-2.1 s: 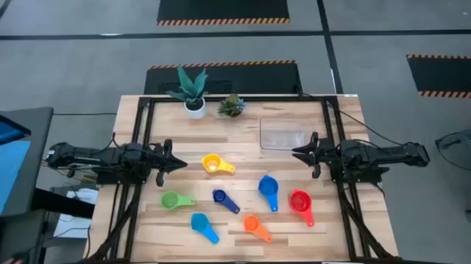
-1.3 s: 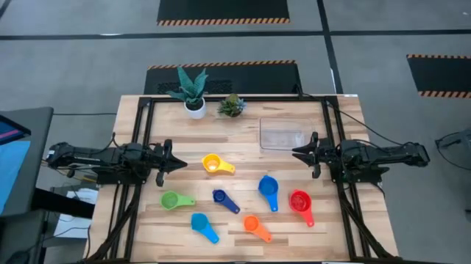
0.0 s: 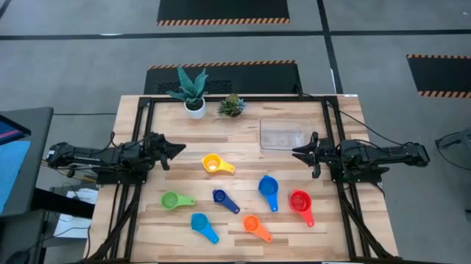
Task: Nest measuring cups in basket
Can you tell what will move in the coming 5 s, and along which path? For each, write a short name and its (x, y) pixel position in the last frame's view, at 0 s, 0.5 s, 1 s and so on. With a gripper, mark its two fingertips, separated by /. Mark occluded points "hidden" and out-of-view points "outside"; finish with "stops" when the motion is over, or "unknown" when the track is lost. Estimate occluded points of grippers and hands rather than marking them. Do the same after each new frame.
robot's left gripper: (186, 146)/(186, 146) (182, 136)/(182, 136) (185, 142)/(185, 142) (172, 135)/(172, 135) (183, 135)/(183, 135) (185, 137)/(185, 137) (190, 144)/(190, 144) (201, 151)/(201, 151) (210, 160)/(210, 160) (214, 162)/(214, 162) (215, 160)/(215, 160)
robot's right gripper: (292, 155)/(292, 150) (293, 151)/(293, 146) (299, 144)/(297, 141) (306, 139)/(304, 136) (314, 140)/(311, 135) (278, 159)/(277, 153) (266, 173)/(266, 167) (260, 179)/(260, 172) (256, 182)/(256, 176) (270, 180)/(272, 175) (270, 184)/(273, 180)

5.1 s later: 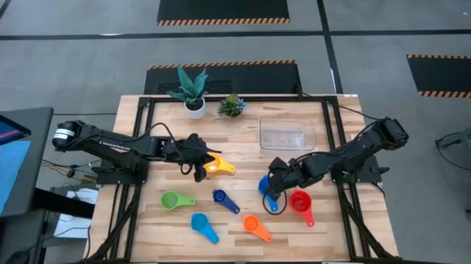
robot's left gripper: (215, 159)/(215, 159) (215, 155)/(216, 159) (230, 155)/(231, 160) (255, 163)/(255, 169) (266, 172)/(267, 177) (249, 176)/(249, 182) (256, 180)/(256, 186) (259, 186)/(259, 192) (260, 183)/(260, 189) (218, 164)/(216, 170) (189, 164)/(190, 170)
robot's right gripper: (270, 183)/(273, 179) (269, 179)/(273, 175) (273, 179)/(277, 175) (287, 153)/(291, 149) (303, 143)/(307, 139) (308, 142)/(312, 138) (309, 144)/(314, 139) (309, 146)/(313, 141) (309, 146)/(313, 141) (302, 162)/(306, 159) (287, 180)/(292, 178)

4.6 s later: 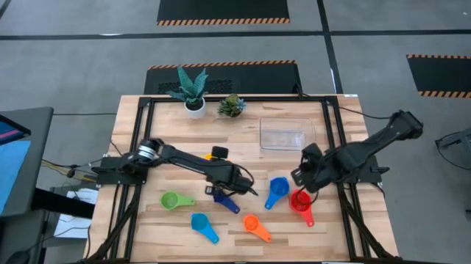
blue measuring cup: (277, 191) (277, 191) (277, 191) (277, 191) (275, 191) (275, 190) (276, 191) (296, 201) (304, 206) stops
robot's left gripper: (213, 164)/(212, 170) (188, 165)/(189, 170) (190, 162)/(191, 168) (191, 163)/(192, 169) (192, 164)/(194, 169) (193, 164)/(195, 170) (196, 164)/(198, 170) (198, 164)/(200, 170) stops
robot's right gripper: (298, 167)/(303, 164) (286, 182)/(291, 180) (285, 182)/(290, 180) (284, 184)/(289, 182) (284, 184)/(289, 182) (282, 185)/(286, 183) (278, 176)/(278, 175) (302, 186)/(302, 185) (307, 190)/(307, 190) (304, 191)/(305, 189) (304, 192)/(305, 190)

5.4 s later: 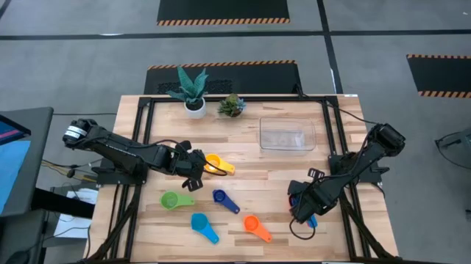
yellow measuring cup: (217, 164) (217, 164) (217, 164) (217, 164) (216, 163) (220, 162) (239, 163) (250, 156) (251, 157) stops
robot's left gripper: (200, 163)/(202, 169) (200, 163)/(202, 169) (207, 165)/(208, 171) (207, 164)/(206, 169) (208, 165)/(207, 170) (215, 170)/(215, 170) (237, 168)/(237, 169) (247, 164)/(247, 164) (252, 165)/(252, 165) (251, 166)/(251, 166) (251, 169)/(251, 169)
robot's right gripper: (304, 193)/(305, 190) (304, 193)/(306, 189) (293, 183)/(295, 179) (289, 175)/(292, 171) (290, 174)/(292, 170) (293, 172)/(296, 168) (300, 158)/(304, 156) (281, 161)/(284, 159) (269, 162)/(271, 160) (264, 162)/(265, 159) (264, 164)/(269, 156)

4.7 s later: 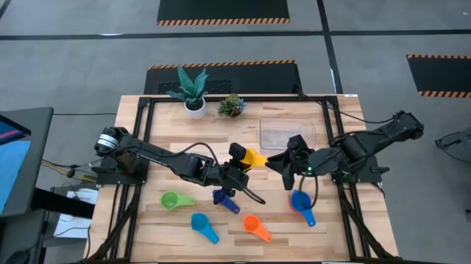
yellow measuring cup: (253, 158) (255, 157) (255, 157) (255, 156) (253, 147) (264, 137) (292, 142) (294, 157) (284, 169) (285, 180) (298, 184)
robot's left gripper: (251, 167)/(251, 167) (251, 166)/(251, 166) (254, 165)/(254, 165) (254, 164)/(254, 164) (255, 152)/(254, 155) (244, 138)/(245, 146) (221, 131)/(223, 139) (217, 131)/(220, 139) (218, 134)/(221, 142) (220, 139)/(222, 148) (221, 145)/(224, 154)
robot's right gripper: (265, 165)/(267, 159) (263, 167)/(268, 159) (263, 166)/(266, 161) (262, 160)/(263, 158) (263, 157)/(263, 157) (272, 146)/(272, 146) (303, 149)/(303, 149) (303, 171)/(303, 171) (292, 180)/(292, 180) (294, 192)/(294, 192) (314, 191)/(314, 191)

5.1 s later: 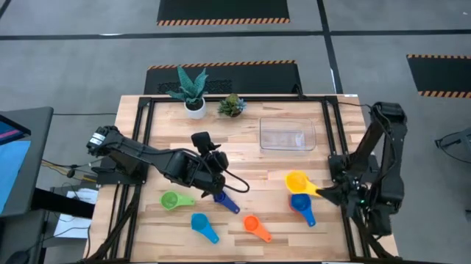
yellow measuring cup: (301, 185) (307, 187) (309, 186) (300, 177) (290, 182) (282, 185) (282, 182) (282, 181) (285, 179) (286, 174) (286, 173)
robot's left gripper: (221, 144)/(224, 154) (226, 142)/(230, 151) (226, 143)/(231, 152) (226, 143)/(231, 152) (226, 142)/(231, 152) (227, 144)/(231, 154) (248, 158)/(250, 169) (269, 176)/(264, 183) (279, 184)/(273, 191) (284, 177)/(281, 184) (285, 179)/(285, 180)
robot's right gripper: (316, 192)/(316, 192) (323, 190)/(323, 190) (325, 191)/(325, 191) (312, 183)/(312, 183) (300, 188)/(300, 188) (293, 191)/(293, 191) (293, 188)/(293, 188) (295, 188)/(295, 188) (297, 185)/(297, 185) (298, 182)/(298, 182) (297, 180)/(297, 180)

